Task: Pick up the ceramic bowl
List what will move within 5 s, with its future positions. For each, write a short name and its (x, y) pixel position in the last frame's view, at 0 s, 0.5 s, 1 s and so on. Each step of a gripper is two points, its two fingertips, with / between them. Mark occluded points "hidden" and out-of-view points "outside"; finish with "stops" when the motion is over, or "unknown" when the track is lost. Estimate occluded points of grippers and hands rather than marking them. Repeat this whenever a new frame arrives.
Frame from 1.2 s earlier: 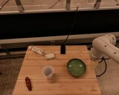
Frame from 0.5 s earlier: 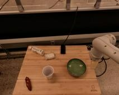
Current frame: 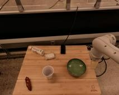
robot's right gripper: (92, 69)/(88, 55) (91, 70)/(86, 57) (90, 72)/(84, 59) (88, 74)/(81, 61) (87, 75)/(80, 62) (87, 75)/(78, 64) (86, 77)/(77, 66) (86, 77)/(77, 67) stops

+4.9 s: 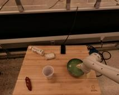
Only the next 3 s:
green ceramic bowl: (77, 68) (77, 68) (77, 68) (76, 67) (75, 66) (75, 63) (75, 61)
robot's right gripper: (86, 78)/(77, 68) (86, 78)/(77, 68) (86, 77)/(77, 68) (85, 76)/(78, 69) (82, 72)/(81, 71) (82, 67)/(82, 67) (83, 65)/(82, 64)

